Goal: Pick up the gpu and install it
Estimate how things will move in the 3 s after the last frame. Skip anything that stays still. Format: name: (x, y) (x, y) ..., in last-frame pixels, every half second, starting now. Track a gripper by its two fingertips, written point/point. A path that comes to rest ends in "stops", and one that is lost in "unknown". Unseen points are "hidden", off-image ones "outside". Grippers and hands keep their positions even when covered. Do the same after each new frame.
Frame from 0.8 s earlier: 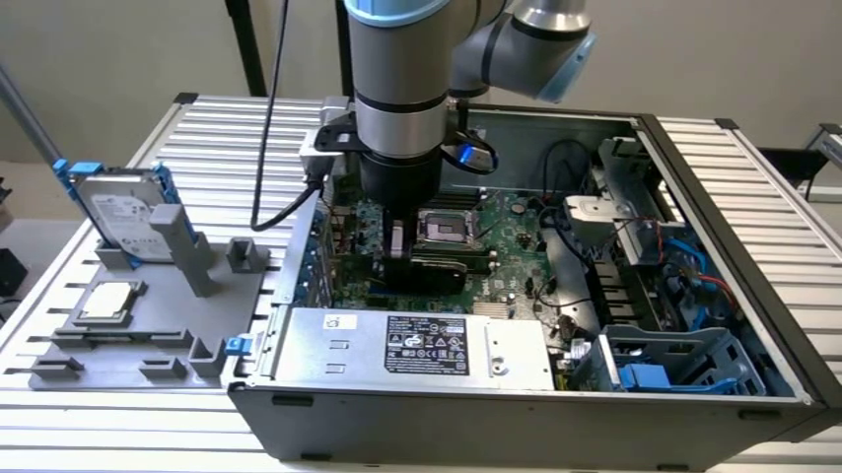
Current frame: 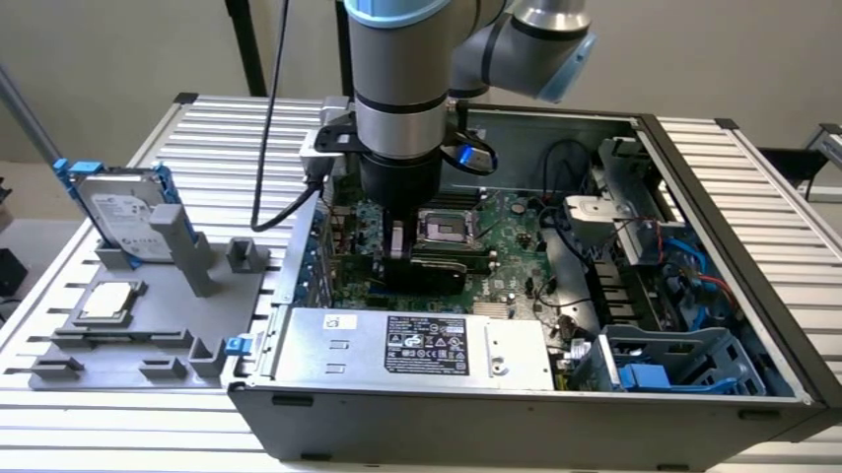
gripper: (402, 266)/(401, 277) (402, 266)/(401, 277) (403, 256)/(402, 273) (403, 243)/(402, 260) (404, 230)/(402, 245) (403, 232)/(403, 235) (403, 233)/(403, 233)

